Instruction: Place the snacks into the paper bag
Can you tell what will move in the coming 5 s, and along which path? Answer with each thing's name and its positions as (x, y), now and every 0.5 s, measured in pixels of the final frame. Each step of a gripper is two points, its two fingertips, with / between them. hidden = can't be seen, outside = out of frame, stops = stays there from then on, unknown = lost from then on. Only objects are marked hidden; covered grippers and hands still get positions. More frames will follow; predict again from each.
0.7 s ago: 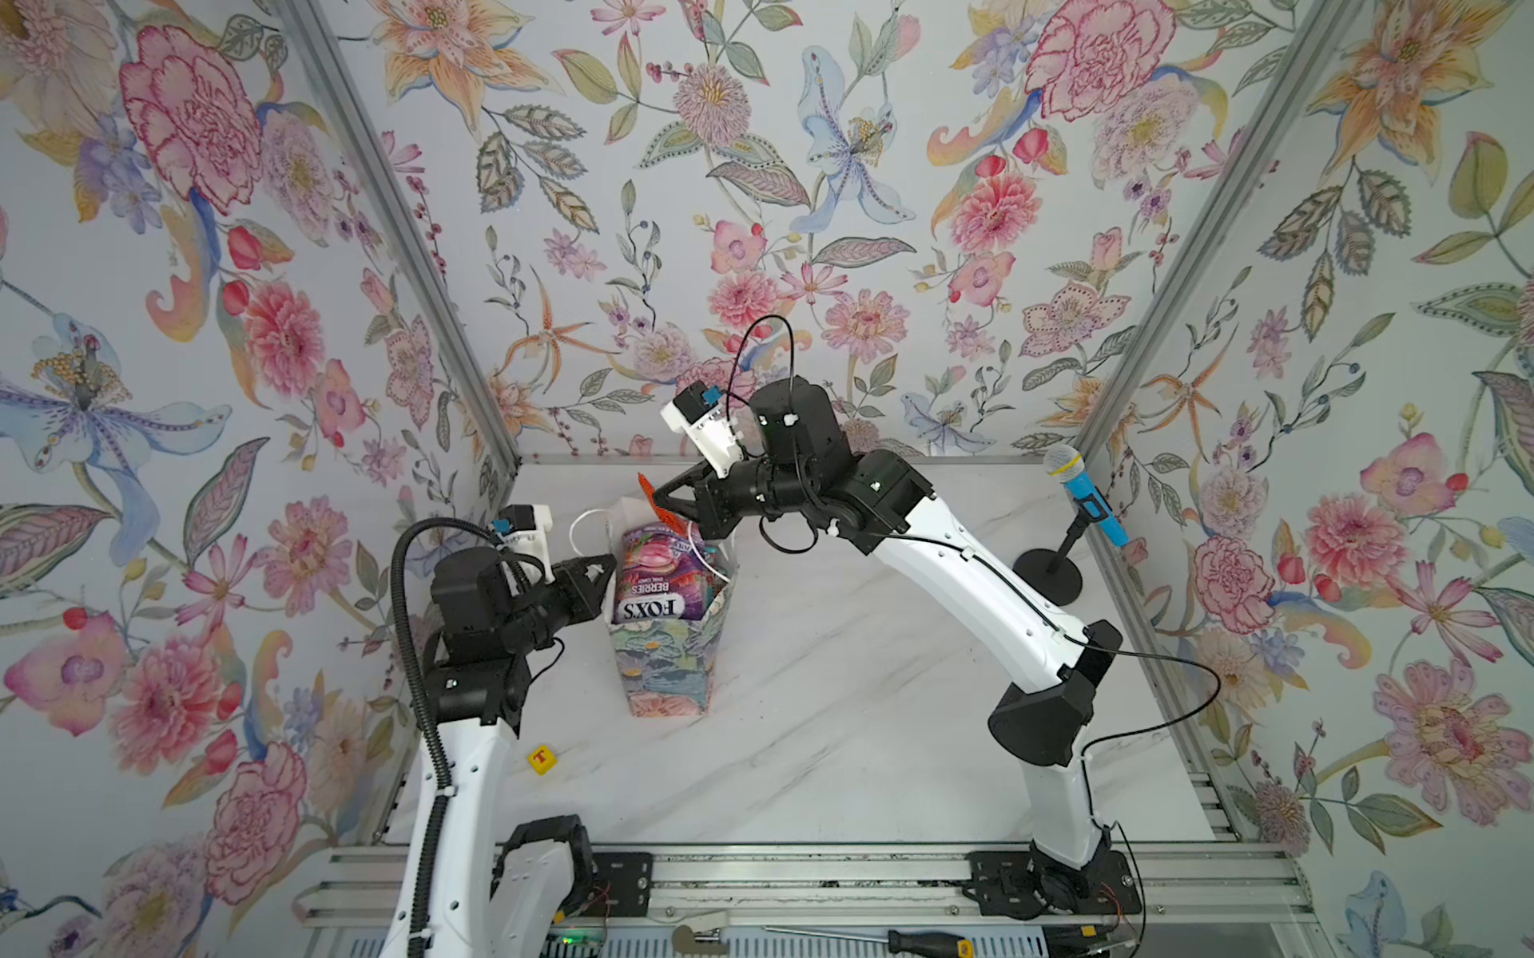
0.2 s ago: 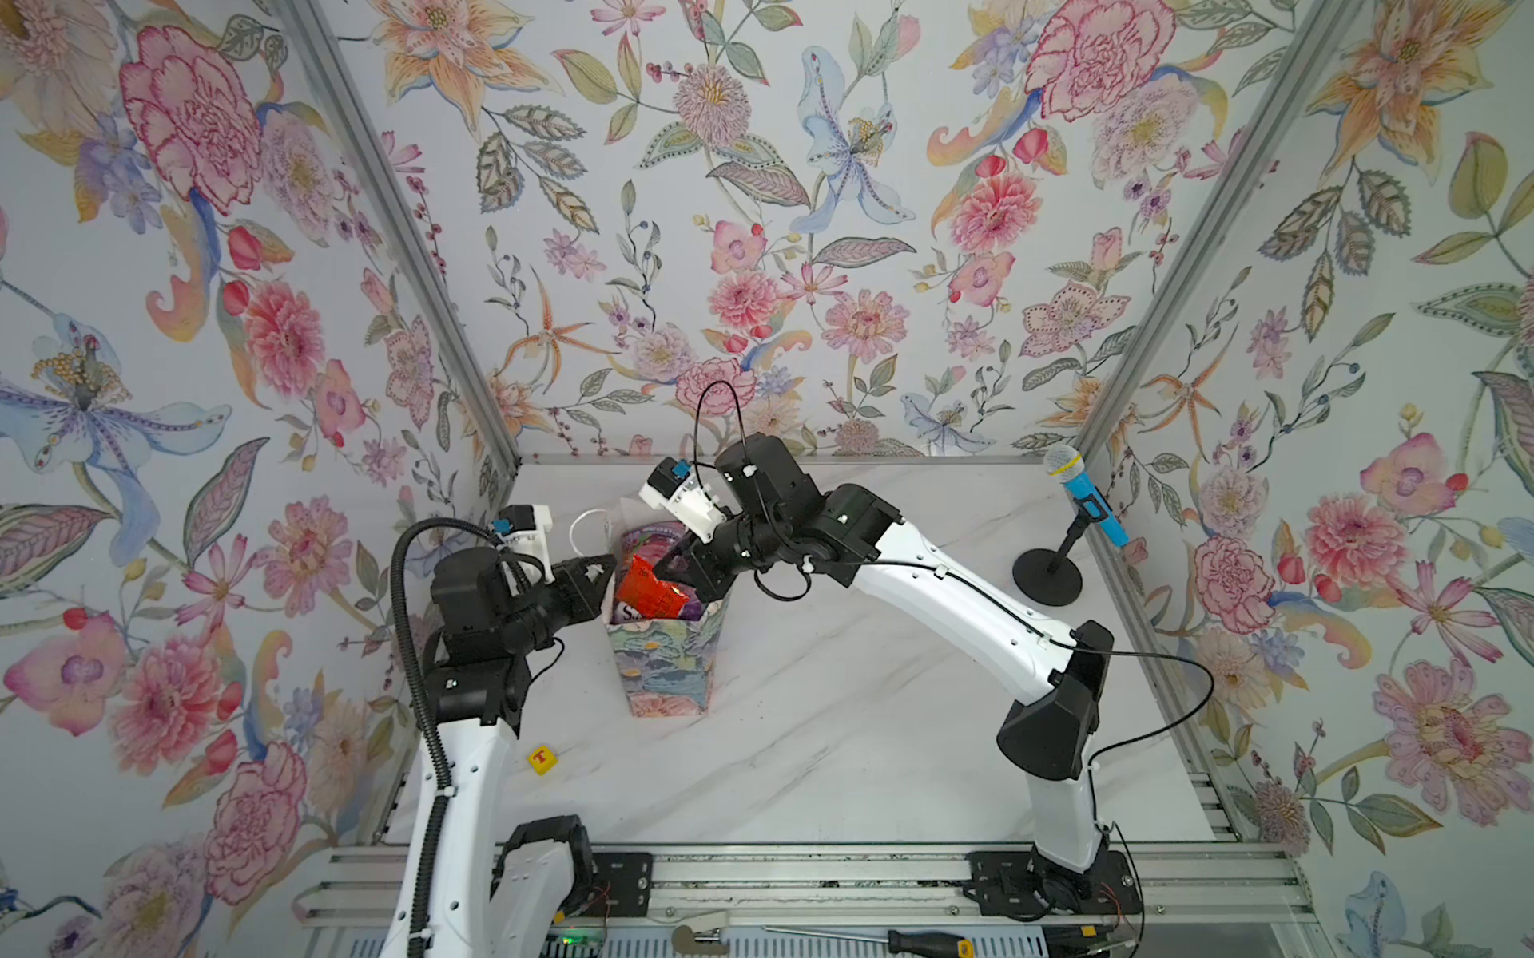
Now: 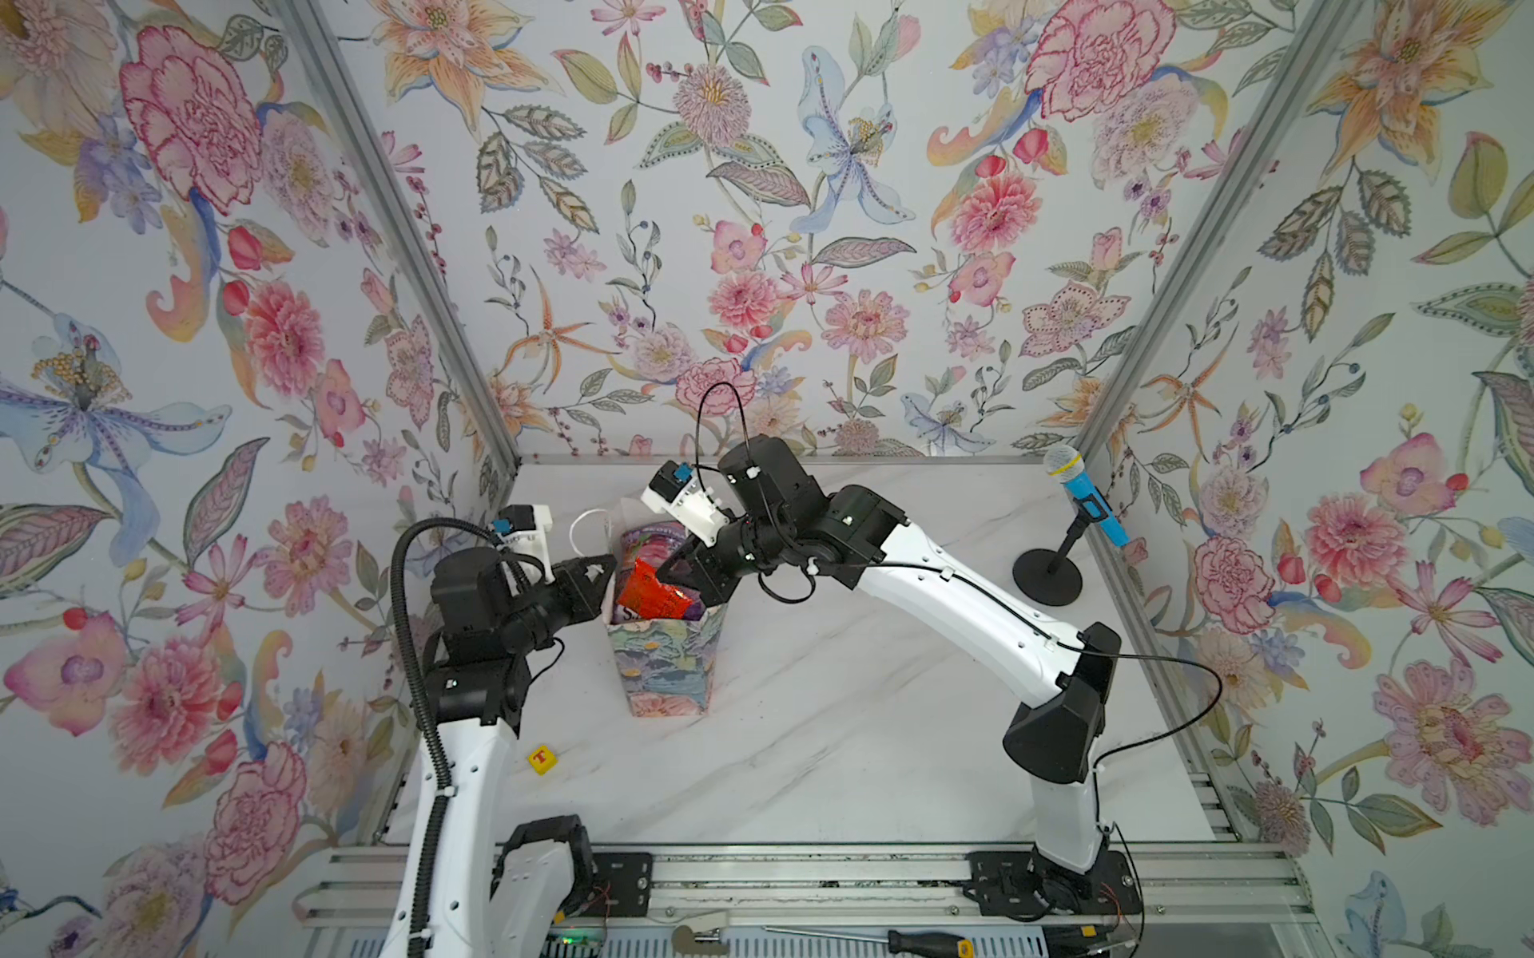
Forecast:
robot's left gripper: (612, 559)/(614, 559) (612, 559)/(614, 559) (612, 559)/(614, 559) (596, 572)/(640, 561) (570, 548)/(628, 552) (448, 560)/(529, 541) (474, 650)/(537, 615) (485, 627)/(551, 601) (515, 619)/(580, 604) (526, 607)/(591, 597) (541, 622)/(604, 615)
robot's right gripper: (659, 578)/(660, 577) (663, 556)/(677, 542) (678, 537)/(703, 515) (770, 516)/(816, 491) (850, 507)/(907, 495) (929, 560)/(990, 557) (980, 606)/(1044, 612) (978, 593)/(1041, 595) stops

